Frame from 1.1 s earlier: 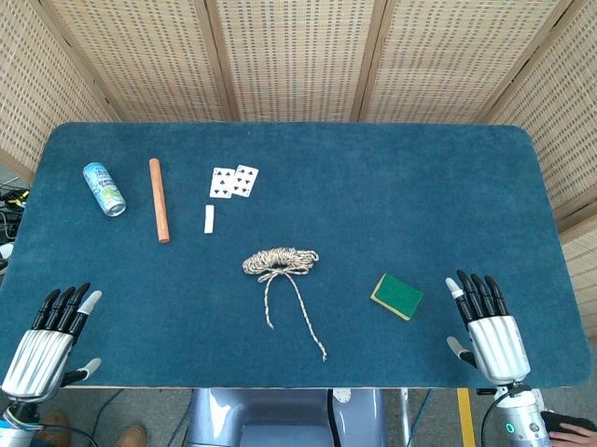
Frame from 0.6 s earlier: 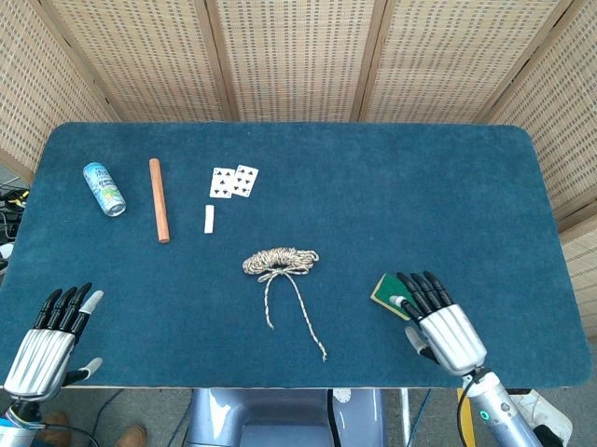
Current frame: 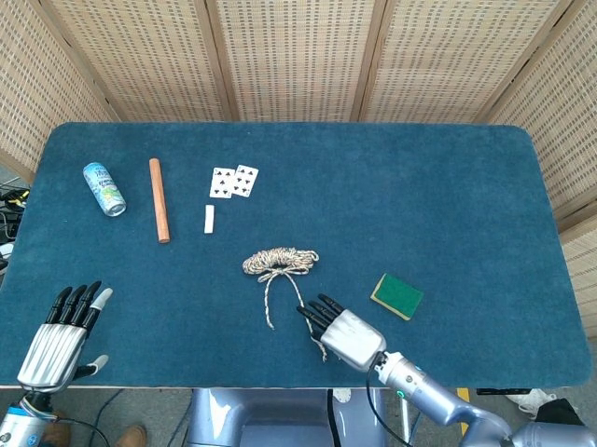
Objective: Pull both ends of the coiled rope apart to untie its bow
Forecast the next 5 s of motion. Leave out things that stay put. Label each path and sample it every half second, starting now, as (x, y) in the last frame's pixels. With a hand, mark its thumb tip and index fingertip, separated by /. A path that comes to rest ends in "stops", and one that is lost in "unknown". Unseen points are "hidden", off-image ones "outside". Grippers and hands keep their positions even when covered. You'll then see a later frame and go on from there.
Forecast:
left robot hand: (106, 357)/(111, 290) (107, 357)/(112, 290) (108, 357)/(113, 291) (109, 358)/(114, 291) (109, 358)/(115, 291) (109, 358)/(115, 291) (109, 358)/(115, 291) (109, 358)/(115, 291) (112, 358)/(118, 291) (142, 347)/(158, 290) (207, 326)/(230, 292)
right robot hand: (315, 339)/(309, 323) (297, 346)/(292, 339) (302, 348)/(298, 342) (330, 343)/(322, 332) (347, 317)/(339, 304) (349, 313)/(336, 289) (343, 316)/(335, 297) (344, 314)/(338, 301) (345, 313)/(340, 302) (344, 307)/(339, 296) (344, 298)/(339, 289)

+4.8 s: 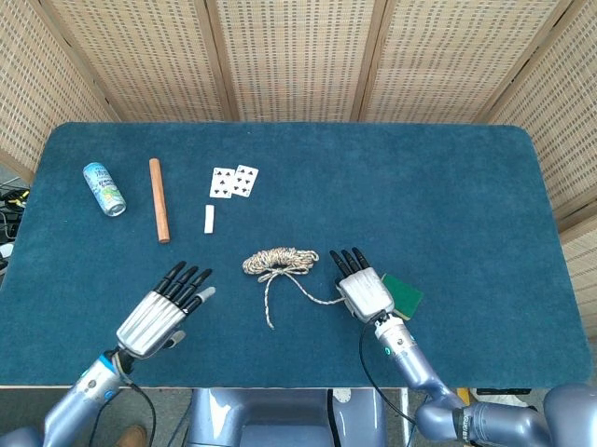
coiled beige rope: (284, 265) (284, 265) (284, 265) (284, 265) (284, 265) (284, 265) (284, 265) (283, 265) (281, 264) (273, 264) (267, 262)
left robot hand: (184, 333)/(214, 289) (241, 316)/(255, 297) (269, 318)/(279, 304) (277, 322)/(289, 309) (281, 319)/(289, 311) (281, 318)/(287, 312) (280, 316)/(284, 313) (272, 311)/(276, 306) (226, 288)/(229, 281) (149, 262)/(154, 249) (130, 277)/(138, 236)
right robot hand: (344, 299)/(339, 290) (344, 298)/(339, 287) (344, 297)/(338, 286) (344, 295)/(339, 285) (345, 294)/(340, 285) (345, 294)/(340, 285) (346, 294)/(340, 285) (346, 293)/(340, 283) (357, 282)/(352, 272) (395, 267)/(391, 256) (414, 273)/(409, 250)

